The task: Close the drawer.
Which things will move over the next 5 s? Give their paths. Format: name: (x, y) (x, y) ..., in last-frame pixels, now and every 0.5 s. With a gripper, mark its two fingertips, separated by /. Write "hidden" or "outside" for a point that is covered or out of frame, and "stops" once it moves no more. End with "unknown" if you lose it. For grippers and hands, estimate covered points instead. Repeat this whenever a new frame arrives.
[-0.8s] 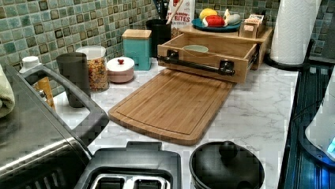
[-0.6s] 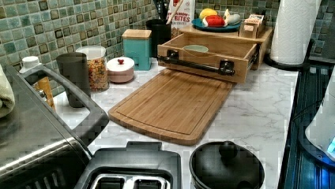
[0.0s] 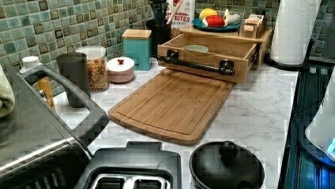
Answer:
wooden drawer with black handle: (208, 57) (208, 57) (208, 57) (208, 57) (208, 57) (208, 57) (208, 57) (212, 54) (216, 50) (221, 46) (222, 45)
black robot gripper: (158, 25)/(161, 25) (153, 37)/(156, 37) (141, 46)/(144, 47) (143, 62)/(147, 63) (159, 80)/(163, 80) (172, 87)/(175, 87) (177, 80)/(181, 80) (190, 72)/(193, 73) (195, 68)/(198, 68) (201, 60)/(204, 60) (203, 58)/(206, 58)

